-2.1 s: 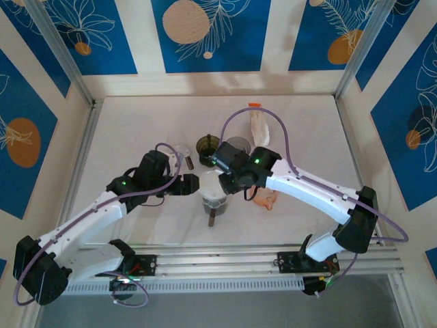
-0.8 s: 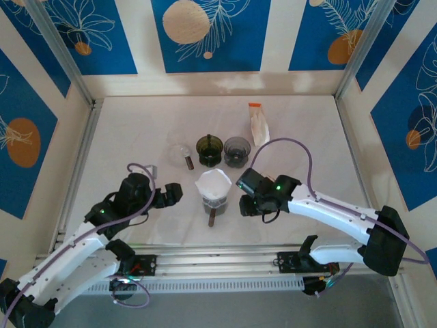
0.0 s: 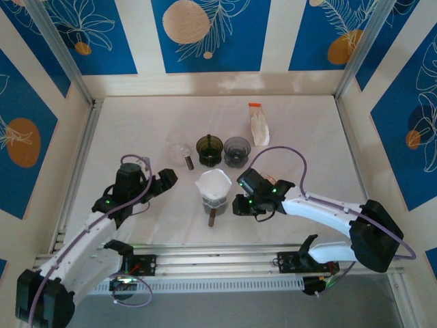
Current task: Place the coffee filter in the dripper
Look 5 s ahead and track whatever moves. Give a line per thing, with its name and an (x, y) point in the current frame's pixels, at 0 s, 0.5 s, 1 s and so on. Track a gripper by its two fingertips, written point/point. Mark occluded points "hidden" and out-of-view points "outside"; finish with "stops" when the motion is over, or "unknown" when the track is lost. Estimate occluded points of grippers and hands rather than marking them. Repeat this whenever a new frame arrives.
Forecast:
grey carafe with filter-lined dripper: (214, 193) (214, 193) (214, 193) (197, 184) (181, 174) (165, 164) (158, 161) stops
clear glass carafe with wooden handle: (180, 148) (180, 148) (180, 148) (180, 148) (179, 147) (176, 144) (173, 142) (173, 142) (173, 142) (173, 142) (177, 140)
robot's left gripper: (160, 184)/(175, 175) (153, 184)/(169, 175) (144, 179)/(161, 171) (137, 181)/(156, 173) (131, 182)/(151, 174) (127, 181)/(148, 173) (126, 182)/(147, 174) (126, 183)/(148, 175) stops
robot's right gripper: (236, 209)/(241, 209) (233, 210)/(239, 211) (228, 212)/(233, 213) (214, 208)/(219, 209) (192, 196)/(195, 196) (173, 186)/(176, 186) (172, 188)/(176, 188) (186, 184)/(198, 183) (177, 149)/(190, 148) (172, 148)/(185, 148) (174, 148)/(184, 148)

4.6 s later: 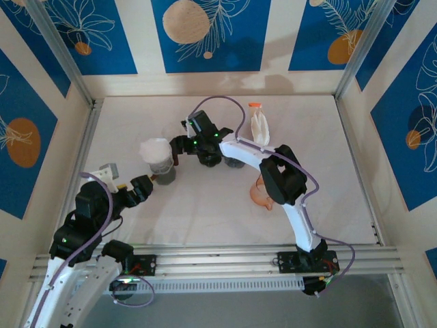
clear glass carafe with wooden handle: (173, 142) (178, 140) (181, 143) (185, 148) (191, 158) (209, 186) (220, 198) stops
robot's left gripper: (127, 185)/(148, 177) (127, 185)/(149, 177) (128, 185)/(149, 177) (129, 184)/(150, 176) (129, 184)/(150, 176) (131, 182)/(152, 175) (138, 180)/(158, 173) (142, 180)/(162, 174) (148, 180)/(167, 175) (154, 185)/(171, 179) (154, 185)/(171, 179)
robot's right gripper: (172, 149)/(184, 149) (176, 148)/(185, 148) (175, 144)/(185, 143) (178, 146)/(182, 145) (188, 166)/(193, 164) (210, 201)/(215, 198) (220, 208)/(226, 205) (222, 208)/(234, 202) (248, 161)/(260, 162) (245, 144)/(255, 147) (248, 147)/(250, 148)

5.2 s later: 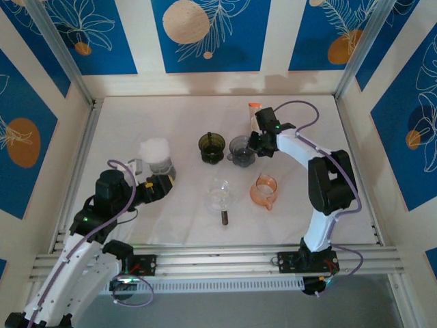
smoky grey dripper: (242, 151) (244, 146) (222, 174) (218, 181) stops
robot's right gripper: (253, 148)/(254, 149) (257, 145)/(258, 145) (233, 169)/(235, 169) (229, 175)/(230, 175) (228, 174)/(230, 174) (227, 176)/(232, 176) (231, 166)/(246, 167) (257, 134)/(269, 136) (259, 118)/(264, 119) stops

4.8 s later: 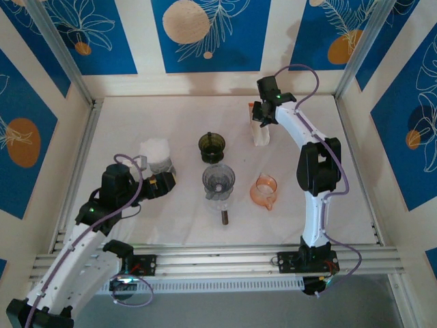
white paper coffee filter: (258, 127) (258, 127) (257, 127) (256, 125) (253, 130) (249, 138) (241, 152) (227, 178) (223, 176) (219, 174) (218, 176)
robot's left gripper: (156, 182)/(174, 177) (156, 182)/(174, 177) (156, 182)/(174, 177) (156, 182)/(174, 177) (156, 181)/(174, 177) (155, 176)/(173, 171) (158, 178)/(175, 174) (160, 178)/(176, 175) (162, 179)/(178, 177) stops
robot's right gripper: (260, 116)/(263, 117) (259, 118)/(262, 119) (262, 118)/(262, 118) (262, 115)/(263, 115) (265, 103)/(266, 103) (264, 109)/(265, 109) (244, 154)/(244, 154) (228, 167)/(229, 167) (215, 168)/(215, 168) (209, 174)/(212, 172) (210, 170)/(223, 164)

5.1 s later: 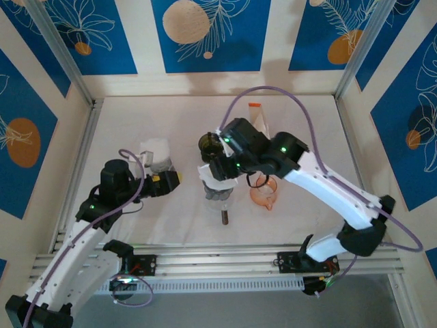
robot's left gripper: (167, 179)/(181, 176) (188, 179)/(201, 179) (186, 175)/(200, 176) (185, 175)/(200, 175) (191, 172)/(206, 172) (194, 176)/(205, 176) (195, 179)/(205, 179) stops
robot's right gripper: (215, 169)/(227, 163) (224, 161)/(236, 156) (219, 169)/(230, 163) (224, 167)/(224, 167) (228, 168)/(228, 168) (228, 170)/(228, 170) (229, 169)/(236, 166) (233, 171)/(234, 171) (232, 174)/(232, 173) (232, 174)/(233, 174) (224, 173)/(238, 167)

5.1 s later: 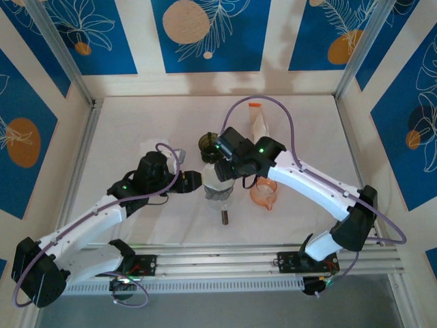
robot's left gripper: (193, 179)/(203, 178) (192, 179)/(203, 179) (192, 180)/(203, 179) (190, 177)/(204, 177) (192, 179)/(206, 178) (192, 180)/(204, 179) (191, 180)/(203, 179) (188, 180)/(202, 178) (172, 168)/(190, 169) (161, 187)/(180, 187) (161, 196)/(180, 194)
robot's right gripper: (222, 172)/(237, 166) (218, 180)/(232, 174) (217, 182)/(231, 176) (217, 183)/(231, 178) (217, 183)/(231, 177) (218, 182)/(232, 176) (225, 174)/(240, 169) (229, 182)/(244, 177) (235, 177)/(251, 172) (244, 208)/(257, 202) (233, 223)/(245, 215)

